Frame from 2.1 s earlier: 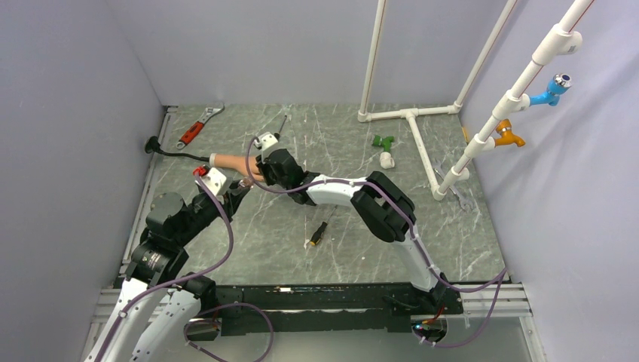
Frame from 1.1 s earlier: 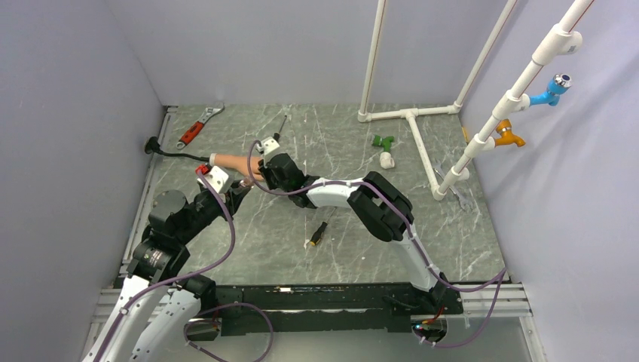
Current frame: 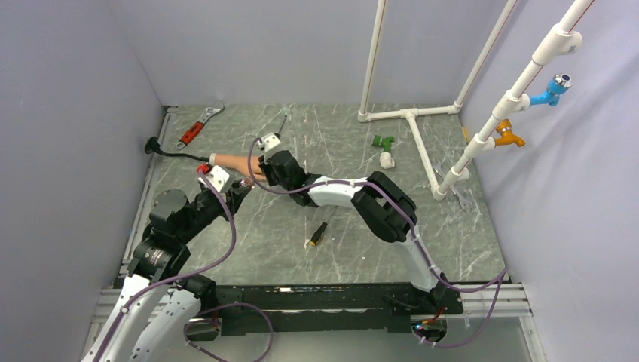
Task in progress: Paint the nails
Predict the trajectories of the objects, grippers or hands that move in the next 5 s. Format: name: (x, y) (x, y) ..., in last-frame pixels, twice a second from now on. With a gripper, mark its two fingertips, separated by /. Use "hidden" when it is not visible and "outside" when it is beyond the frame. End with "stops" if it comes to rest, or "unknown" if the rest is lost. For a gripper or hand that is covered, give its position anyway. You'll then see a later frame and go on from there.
pink nail polish bottle: (247, 182) (247, 182) (247, 182) (245, 182) (234, 179) (209, 175) (212, 176) (215, 178) stops
robot's left gripper: (245, 183)/(249, 186) (245, 183)/(249, 186) (245, 183)/(249, 186) (245, 183)/(249, 186) (231, 179)/(236, 182) (205, 177)/(211, 178) (211, 178)/(216, 179) stops

